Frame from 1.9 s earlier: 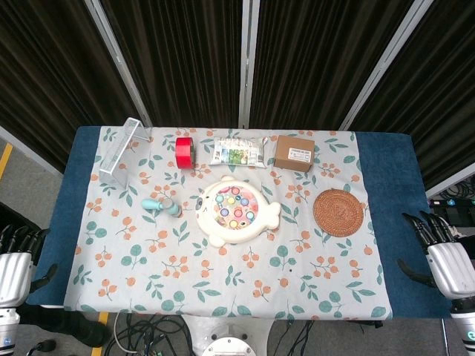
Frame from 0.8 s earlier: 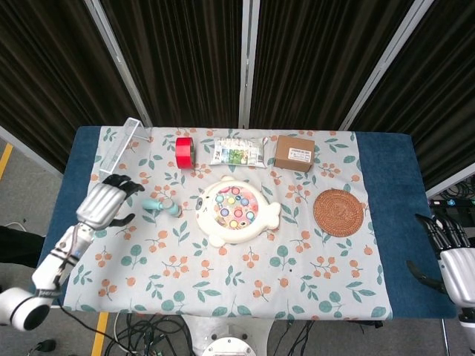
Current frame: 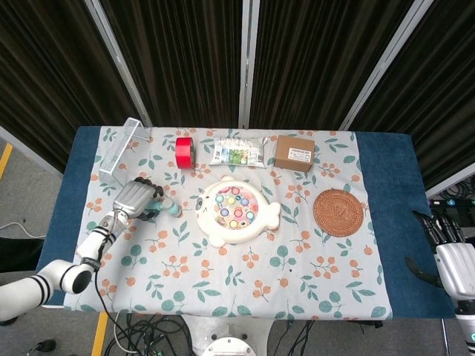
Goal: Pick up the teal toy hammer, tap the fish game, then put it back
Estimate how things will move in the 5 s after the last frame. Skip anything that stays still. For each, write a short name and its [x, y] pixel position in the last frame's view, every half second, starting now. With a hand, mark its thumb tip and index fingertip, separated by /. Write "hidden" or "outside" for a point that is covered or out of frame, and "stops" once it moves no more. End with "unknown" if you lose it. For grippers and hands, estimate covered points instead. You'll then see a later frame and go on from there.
teal toy hammer: [163, 206] [163, 206] [163, 206] [163, 206] [163, 206] [161, 204] [163, 196] [184, 191] [208, 190] [213, 192] [212, 191]
left robot hand: [154, 214]/[163, 194] [161, 213]/[168, 195] [163, 212]/[168, 196] [164, 212]/[170, 196] [166, 212]/[171, 197] [163, 210]/[168, 196] [167, 203]/[171, 188] [186, 197]/[193, 181] [208, 197]/[217, 181] [213, 198]/[222, 182] [212, 196]/[221, 181]
right robot hand: [406, 258]/[413, 211] [407, 257]/[414, 211] [407, 257]/[415, 211] [408, 259]/[415, 212] [409, 260]/[417, 213] [410, 260]/[419, 213] [409, 262]/[418, 215] [409, 263]/[418, 217] [412, 264]/[421, 217] [416, 265]/[426, 218] [418, 266]/[428, 219]

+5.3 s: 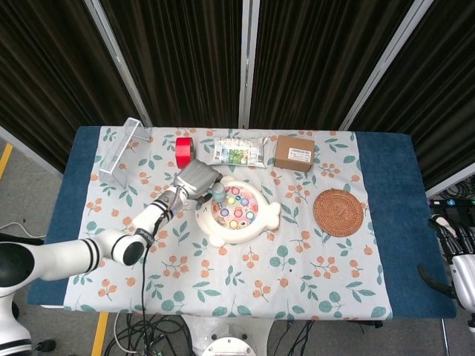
teal toy hammer: [211, 190] [211, 191] [216, 197] [218, 201] [200, 198] [173, 201] [166, 208] stops
left robot hand: [211, 195]/[220, 179] [211, 196]/[221, 180] [216, 203]/[225, 187] [217, 207]/[228, 191] [201, 205]/[209, 189] [177, 208]/[181, 192] [169, 215]/[174, 199] [167, 218]/[173, 201] [165, 215]/[173, 193] [161, 212]/[171, 177] [70, 220]/[62, 177]

